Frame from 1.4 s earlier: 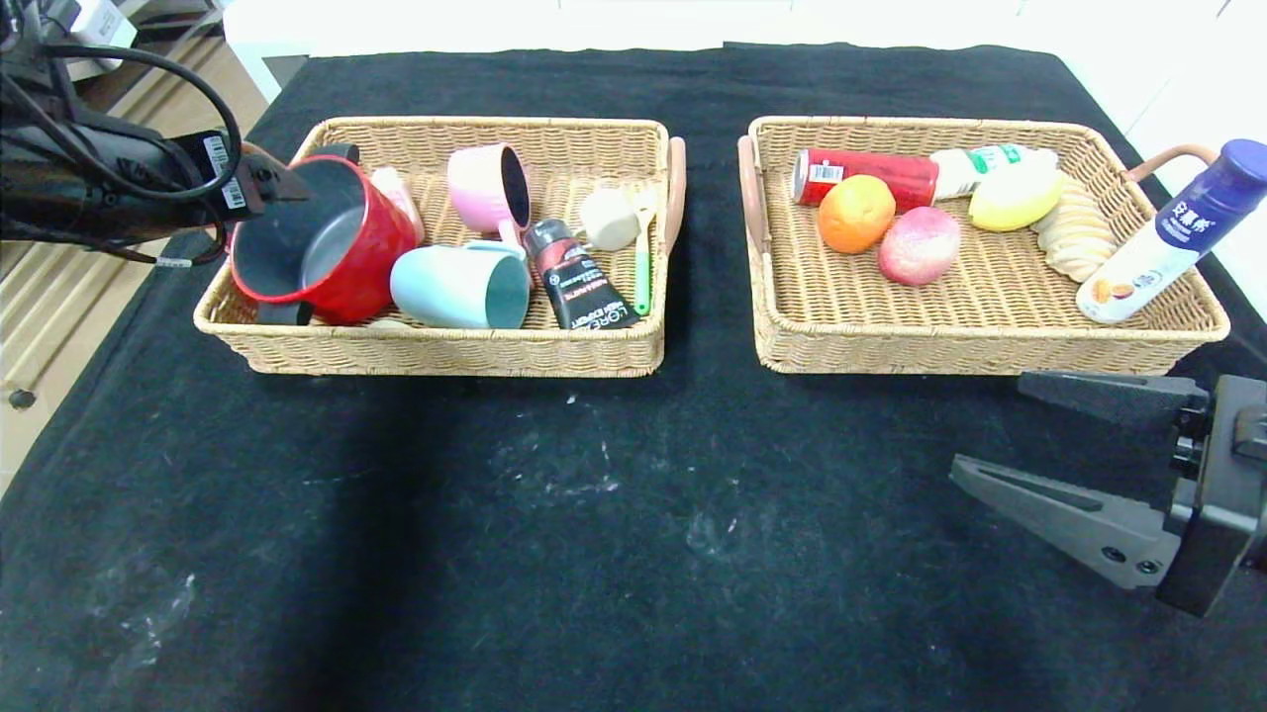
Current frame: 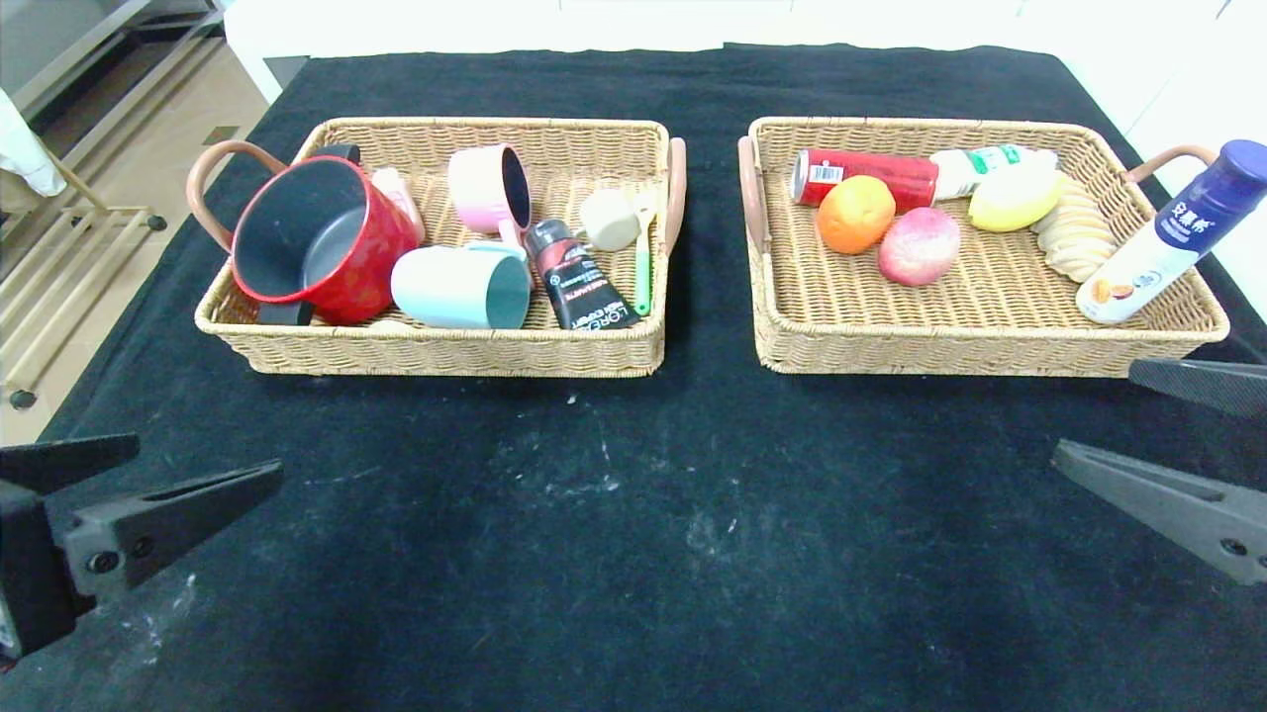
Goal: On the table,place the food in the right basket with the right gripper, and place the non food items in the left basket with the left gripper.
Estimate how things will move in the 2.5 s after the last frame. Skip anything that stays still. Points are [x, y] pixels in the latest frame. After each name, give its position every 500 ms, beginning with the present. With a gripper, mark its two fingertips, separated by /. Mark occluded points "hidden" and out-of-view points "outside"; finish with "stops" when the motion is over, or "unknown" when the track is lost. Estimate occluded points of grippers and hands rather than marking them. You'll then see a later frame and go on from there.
robot's left gripper: [130, 448]/[264, 477] outside/[90, 576] outside outside outside outside
robot's right gripper: [1073, 454]/[1144, 374] outside outside outside outside outside

